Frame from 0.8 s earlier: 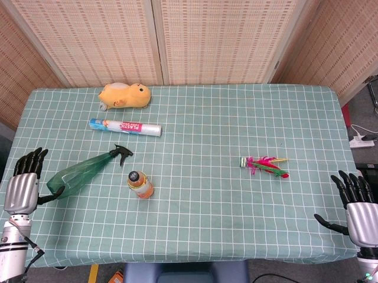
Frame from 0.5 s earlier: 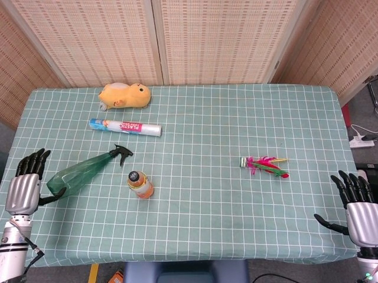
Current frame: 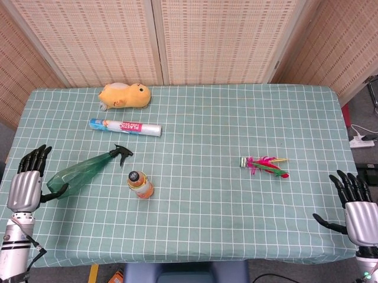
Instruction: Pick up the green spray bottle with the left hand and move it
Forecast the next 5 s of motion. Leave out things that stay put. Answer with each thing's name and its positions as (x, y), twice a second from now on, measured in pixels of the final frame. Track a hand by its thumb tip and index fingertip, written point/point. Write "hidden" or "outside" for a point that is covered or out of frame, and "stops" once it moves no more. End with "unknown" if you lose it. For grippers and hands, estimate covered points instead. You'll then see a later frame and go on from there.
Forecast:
green spray bottle: (84, 172) (84, 172) (84, 172) (84, 172) (84, 172) (84, 172) (84, 174) (87, 178) (89, 167) (89, 142) (84, 134)
left robot hand: (68, 184)/(51, 147) (93, 169)/(83, 133) (106, 164)/(98, 131) (111, 162)/(104, 133) (114, 160)/(108, 134) (113, 160)/(106, 136) (112, 161)/(105, 142) (111, 160)/(104, 146) (110, 150)/(100, 132) (96, 129)/(85, 114) (77, 122)/(67, 111)

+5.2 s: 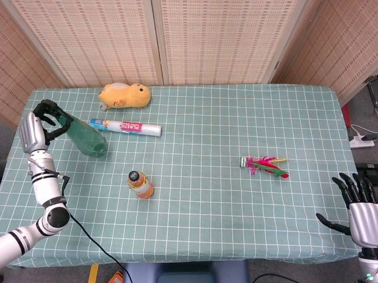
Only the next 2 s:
green spray bottle: (82, 133) (84, 136) (87, 136) (88, 139) (89, 140)
left robot hand: (69, 120)/(60, 111) (76, 124)/(65, 113) (78, 127)/(63, 116) (80, 130)/(64, 113) (80, 139)/(57, 112)

